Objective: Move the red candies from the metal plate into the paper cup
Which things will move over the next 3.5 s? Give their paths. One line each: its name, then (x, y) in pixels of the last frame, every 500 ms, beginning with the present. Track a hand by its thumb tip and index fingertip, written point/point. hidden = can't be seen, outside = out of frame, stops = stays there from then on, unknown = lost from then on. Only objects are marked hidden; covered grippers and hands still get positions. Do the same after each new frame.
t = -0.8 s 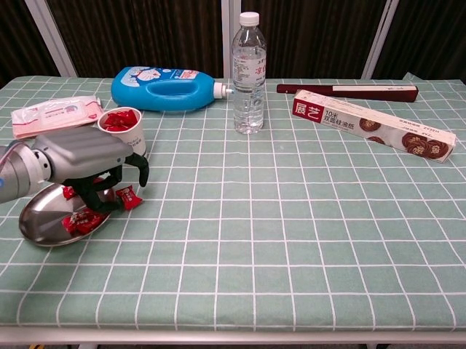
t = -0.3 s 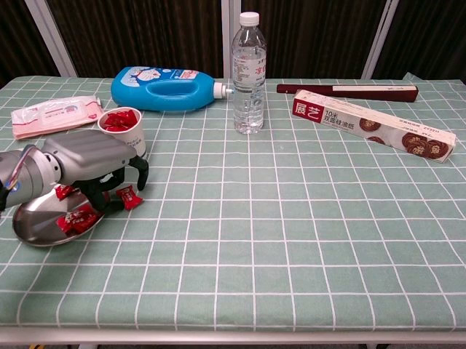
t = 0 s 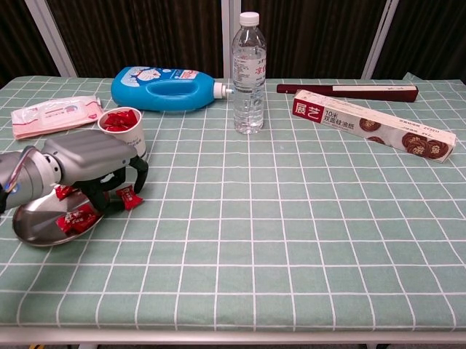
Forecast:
red wrapped candy: (129, 198) (133, 161) (135, 119) (125, 113) (113, 117) (105, 119) stops
five-fingered robot hand: (122, 207)/(136, 192) (128, 171)/(140, 157) (131, 128)/(141, 114) (121, 119)/(130, 107) (117, 124)/(131, 111) (97, 109)/(116, 87) (70, 81)/(92, 47) outside

